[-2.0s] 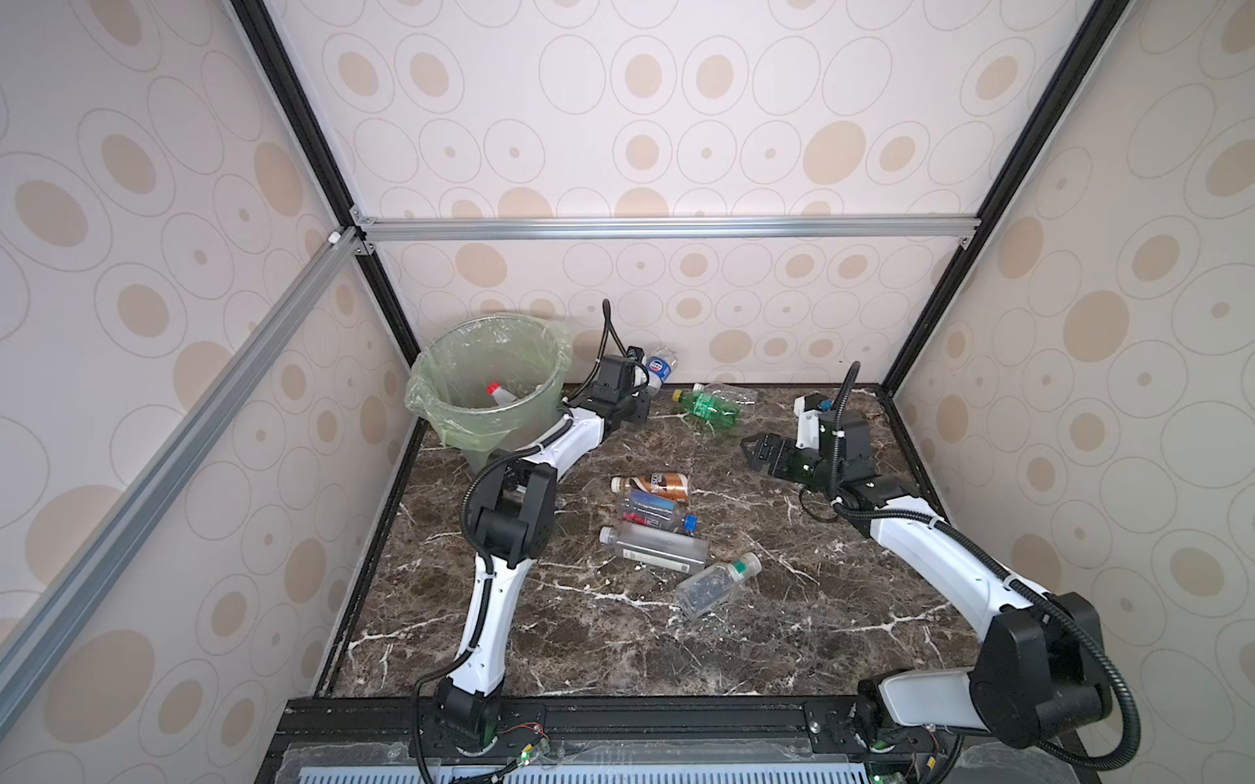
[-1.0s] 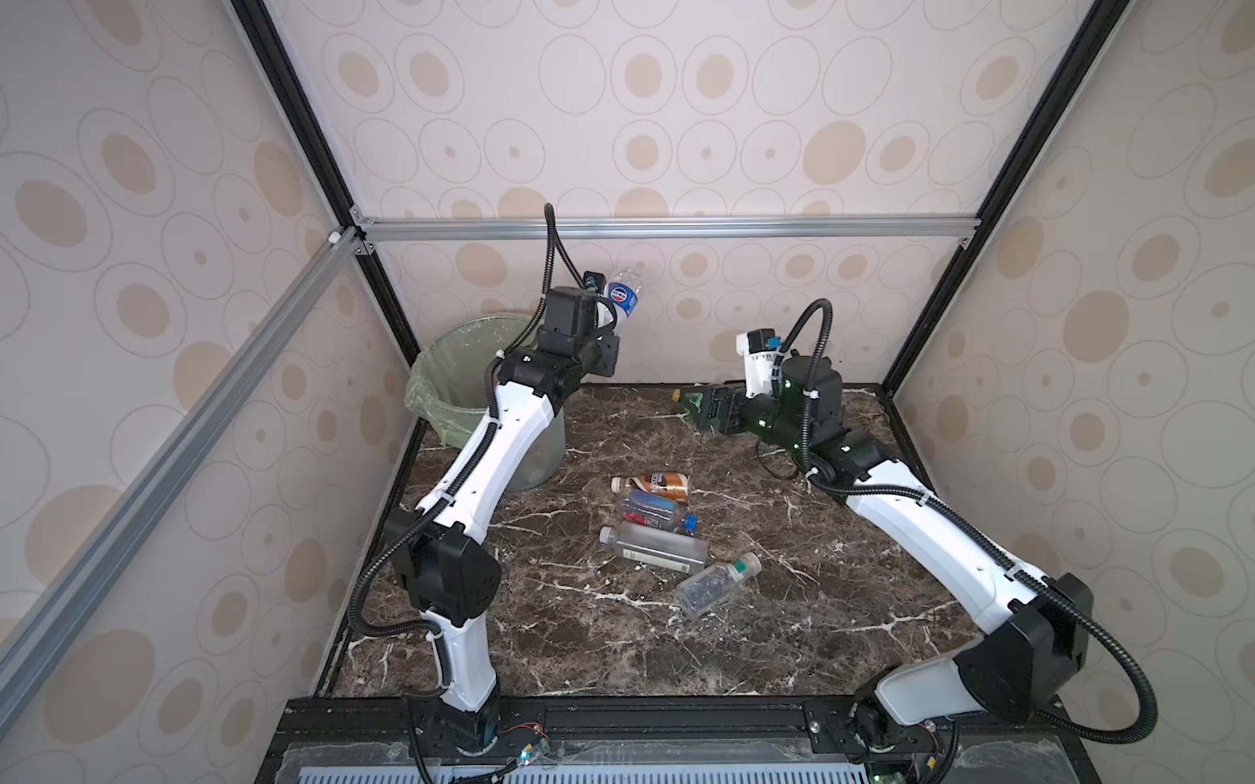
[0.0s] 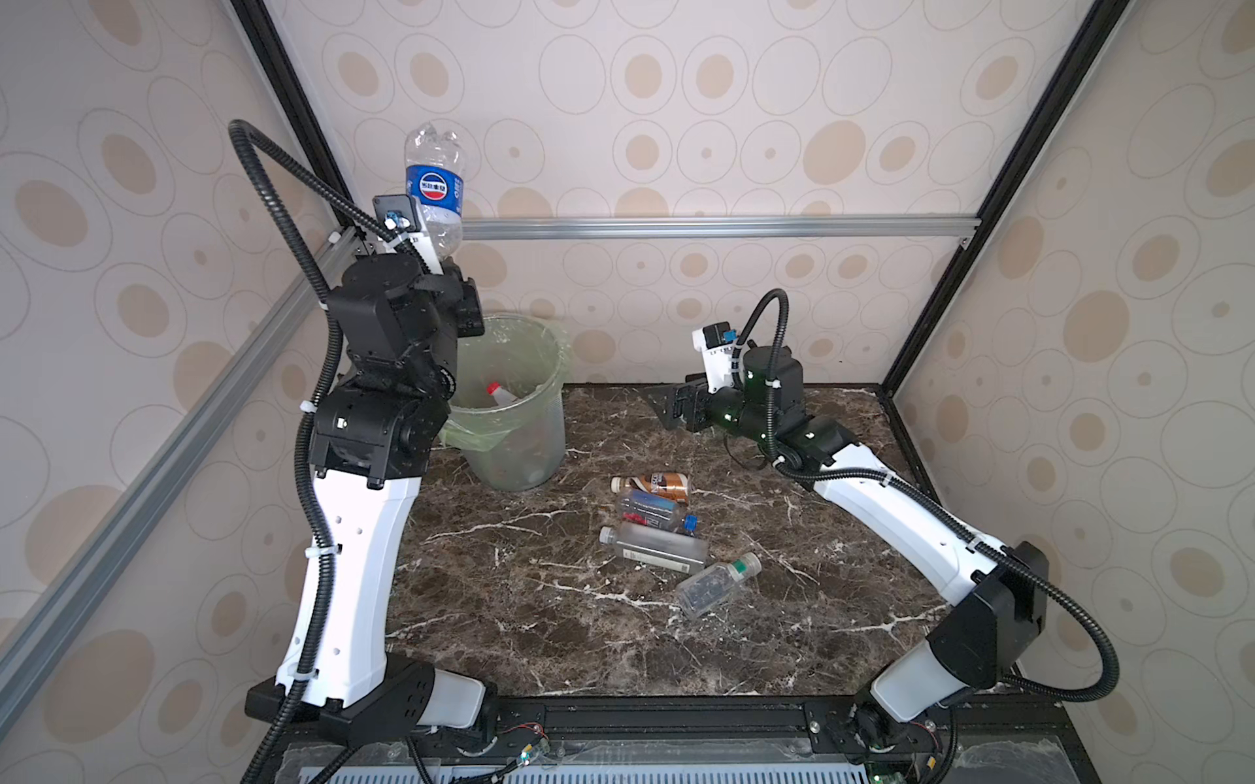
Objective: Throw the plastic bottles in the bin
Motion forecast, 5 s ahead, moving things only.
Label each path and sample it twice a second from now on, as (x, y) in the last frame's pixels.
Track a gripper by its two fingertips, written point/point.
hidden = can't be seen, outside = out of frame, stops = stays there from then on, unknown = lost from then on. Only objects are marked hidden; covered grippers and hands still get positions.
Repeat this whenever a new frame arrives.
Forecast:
clear bottle with blue label: (433, 196) (502, 392) hidden hidden hidden hidden hidden hidden hidden hidden hidden
robot's left gripper: (423, 265)/(450, 264) (459, 345)/(519, 343) (446, 308)/(513, 302) (530, 332)/(590, 335) (600, 361)/(654, 370) (634, 391)/(684, 401) (638, 399)/(685, 409) stops
robot's right gripper: (645, 392)/(686, 380) (645, 393)/(686, 382) (649, 396)/(692, 383) (663, 408)/(709, 396) (724, 398)/(770, 398) (710, 400)/(750, 400) (704, 396)/(743, 394) (700, 396)/(737, 395) (697, 408)/(732, 409) (691, 413)/(727, 412) (689, 418)/(721, 416)

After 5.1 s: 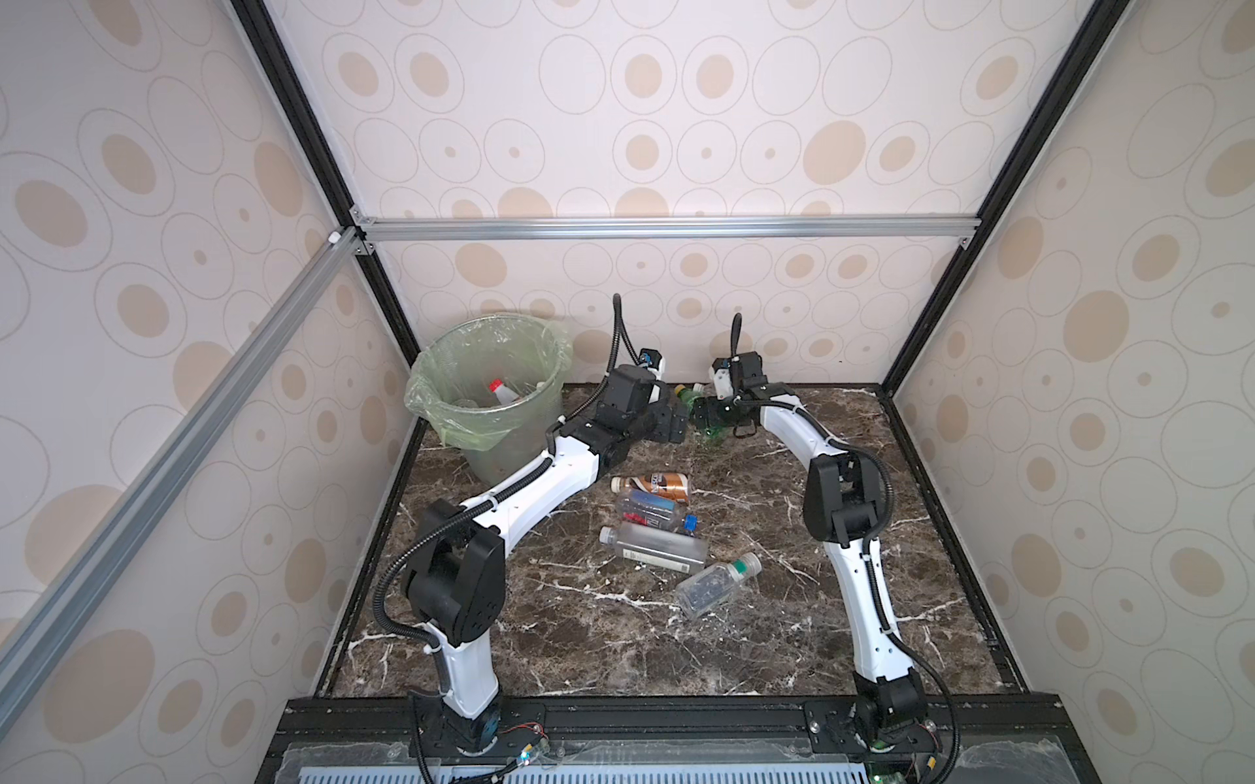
green bottle with yellow cap: (702, 416) (698, 417) (692, 419) (688, 419) (686, 421) (700, 447) (706, 417) (702, 408) stops
robot's left gripper: (641, 402)/(688, 413) (640, 402)/(687, 412) (639, 402)/(686, 412) (636, 402)/(683, 410) (632, 411)/(678, 415) (636, 423)/(680, 417) (645, 396)/(682, 379) (663, 369)/(690, 351) (676, 371)/(694, 358) stops
robot's right gripper: (689, 418)/(721, 416) (684, 419)/(715, 416) (680, 425)/(710, 422) (680, 431)/(705, 428) (683, 440)/(705, 438) (698, 466)/(721, 464) (704, 442)/(728, 439) (697, 430)/(722, 427) stops

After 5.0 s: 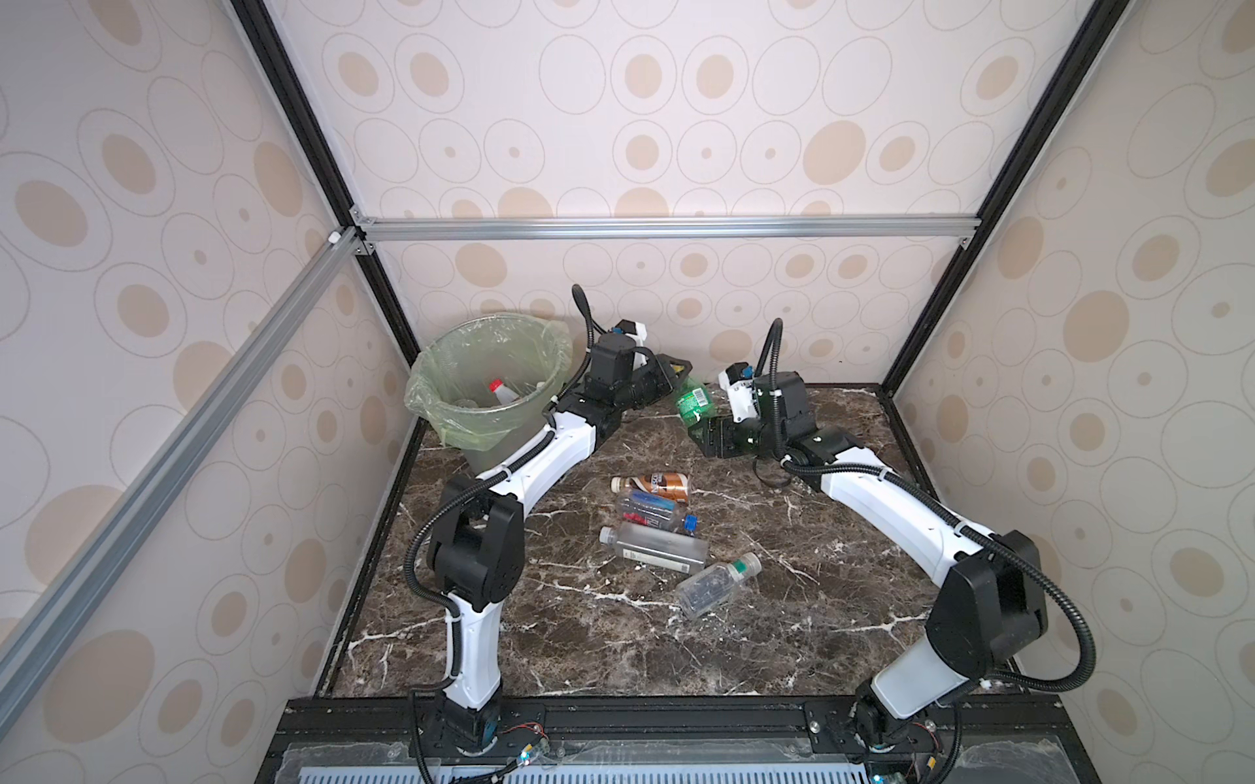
green bottle with yellow cap: (696, 408) (687, 379) (627, 332) (526, 286) (482, 298) (514, 398) stops
robot's left gripper: (680, 373)/(690, 366) (674, 331)/(687, 326) (612, 299)/(627, 295) (490, 228)/(512, 225) (421, 227)/(446, 222) (461, 311)/(518, 300) (484, 295)/(542, 283) (593, 330)/(645, 328) (644, 380)/(692, 382) (650, 398)/(695, 399) (643, 396)/(687, 396)
robot's right gripper: (689, 431)/(721, 426) (690, 427)/(731, 420) (671, 416)/(713, 404) (623, 404)/(664, 384) (620, 410)/(661, 390) (620, 411)/(661, 392) (625, 418)/(667, 400) (703, 391)/(748, 387) (718, 392)/(758, 394) (709, 389)/(746, 392) (709, 392)/(745, 394)

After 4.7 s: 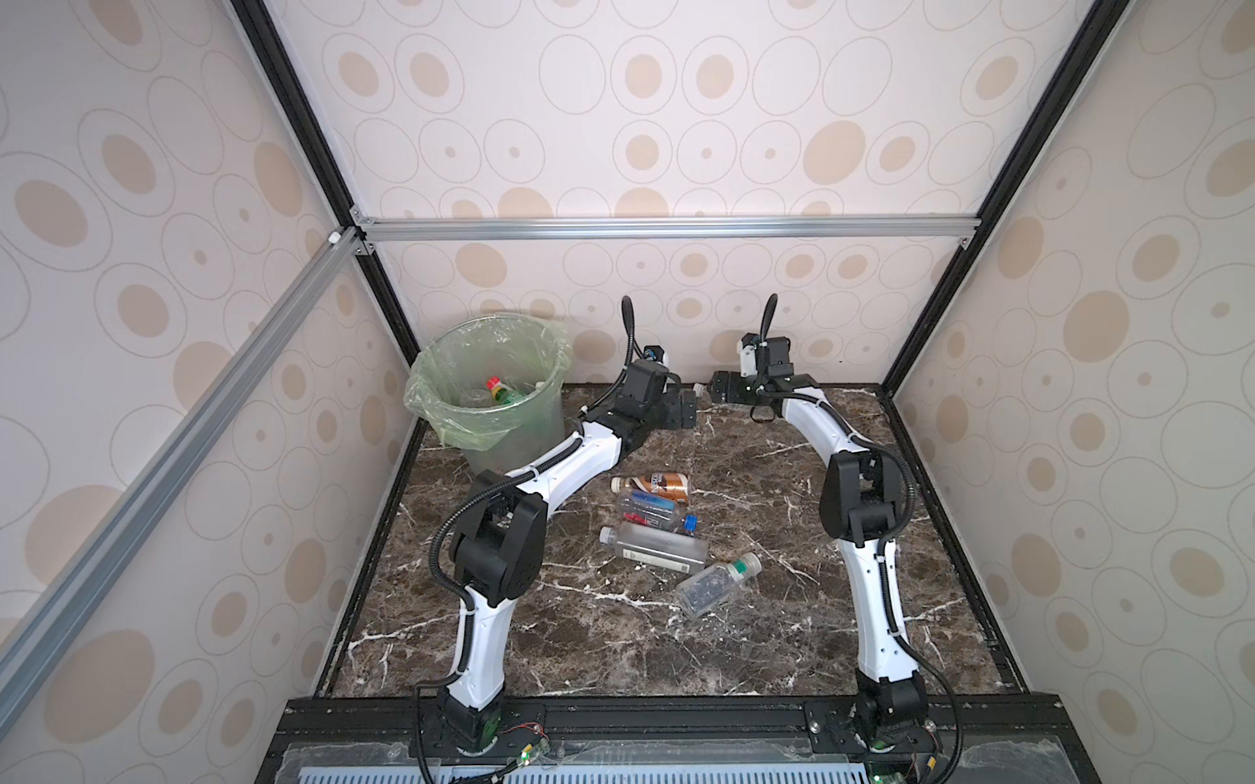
robot's right gripper: (708, 387)/(744, 390) (709, 390)/(744, 393) (707, 389)/(742, 391) (706, 390)/(740, 392) (707, 388)/(741, 391) (728, 365)/(763, 369) (733, 385)/(767, 391) (728, 387)/(760, 394) (716, 399)/(748, 404) (708, 407)/(741, 412) (710, 386)/(743, 390)

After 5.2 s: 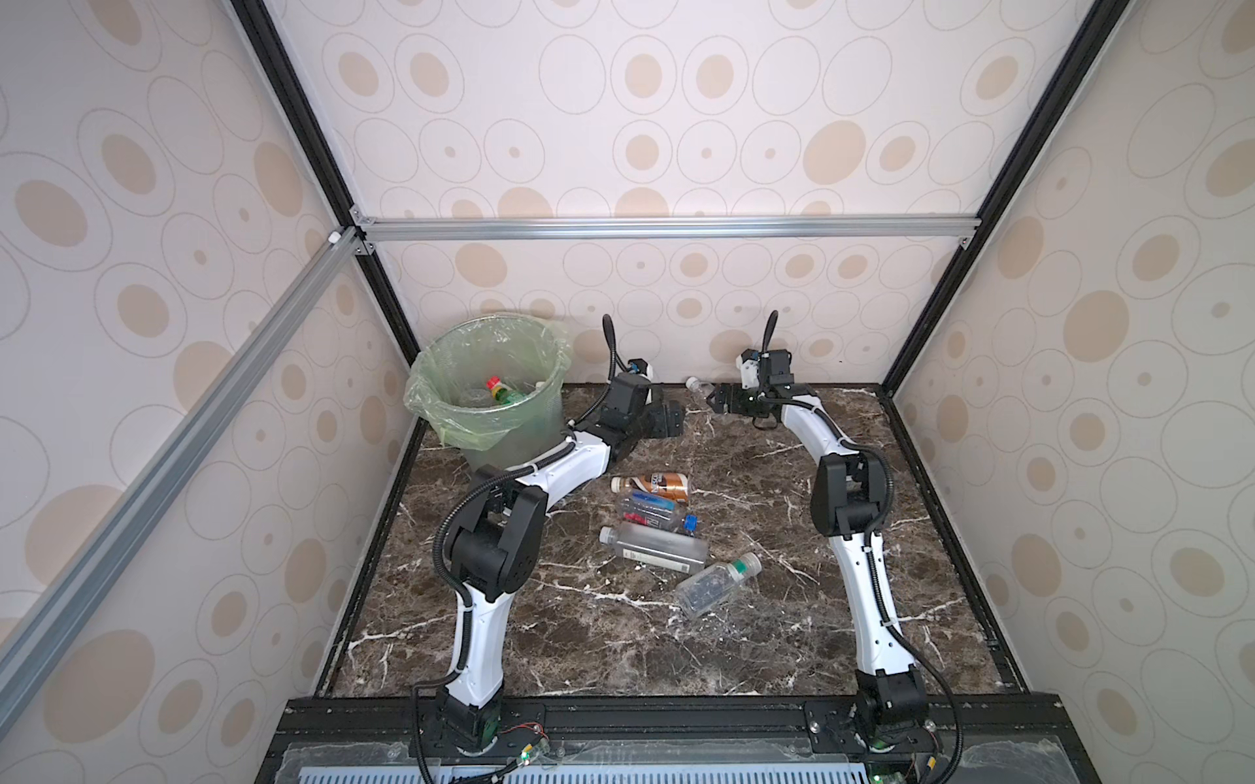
clear unlabelled bottle with white cap: (712, 396) (704, 400) (702, 400) (704, 400) (703, 405) (707, 424) (708, 434) (706, 428) (698, 430) stops
robot's left gripper: (640, 411)/(681, 409) (640, 411)/(681, 409) (639, 411)/(681, 409) (639, 411)/(681, 409) (640, 411)/(681, 408) (635, 433)/(675, 425) (645, 433)/(683, 421) (663, 417)/(696, 399) (675, 413)/(700, 399) (673, 402)/(696, 388) (677, 390)/(693, 380)
robot's right gripper: (706, 400)/(739, 404) (691, 407)/(724, 409) (693, 411)/(725, 413) (694, 415)/(721, 417) (695, 416)/(714, 418) (700, 443)/(719, 446) (705, 458)/(724, 460) (702, 451)/(721, 451) stops

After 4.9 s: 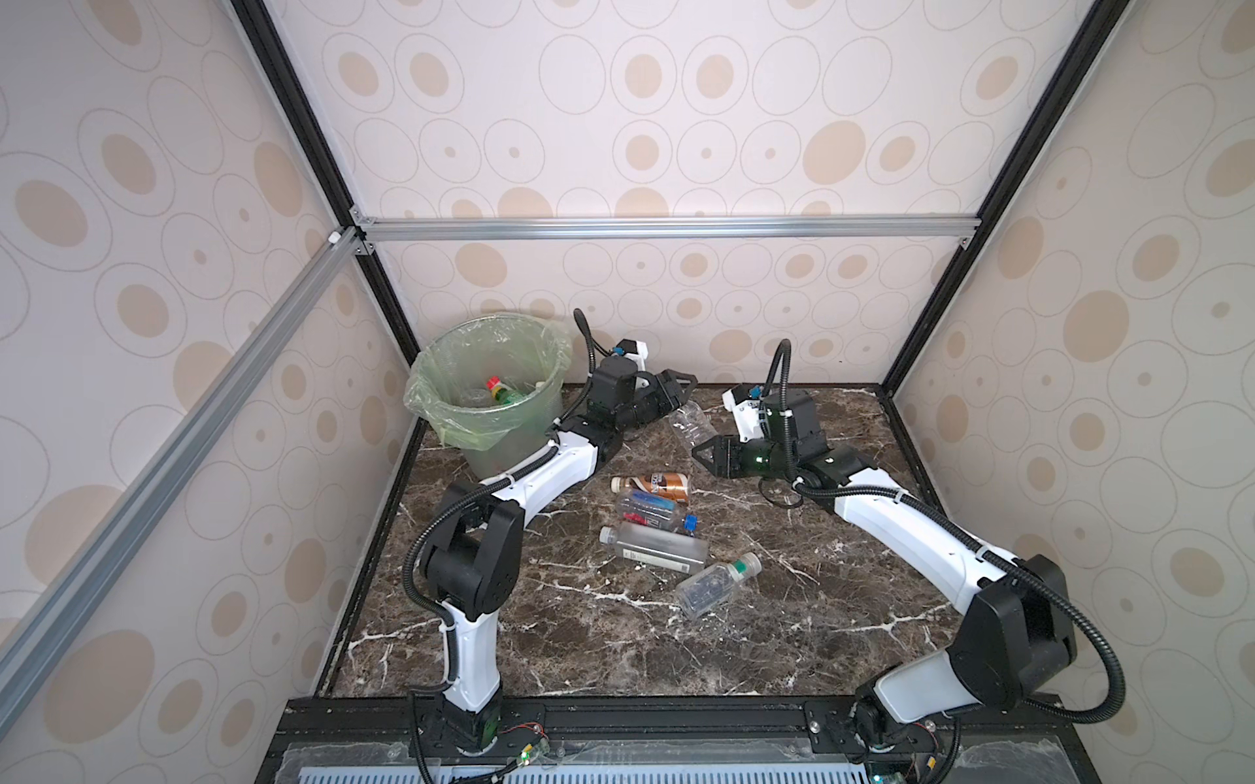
clear unlabelled bottle with white cap: (692, 423) (692, 425) (690, 417) (634, 358) (529, 313) (495, 322) (513, 366) hidden (516, 380) stops
robot's left gripper: (676, 390)/(694, 379) (679, 389)/(690, 382) (674, 379)/(686, 373) (619, 302)/(634, 297) (483, 243)/(504, 238) (454, 263)/(477, 255) (462, 300)/(511, 280) (524, 320)/(572, 306) (608, 384)/(654, 380) (609, 445)/(651, 438) (602, 470)/(641, 462)
robot's right gripper: (694, 452)/(712, 451) (694, 456)/(714, 454) (694, 456)/(726, 452) (692, 441)/(731, 435) (679, 443)/(716, 436) (674, 446)/(711, 440) (671, 448)/(708, 442) (670, 452)/(708, 445) (690, 495)/(731, 485) (682, 550)/(722, 531) (673, 566)/(712, 543)

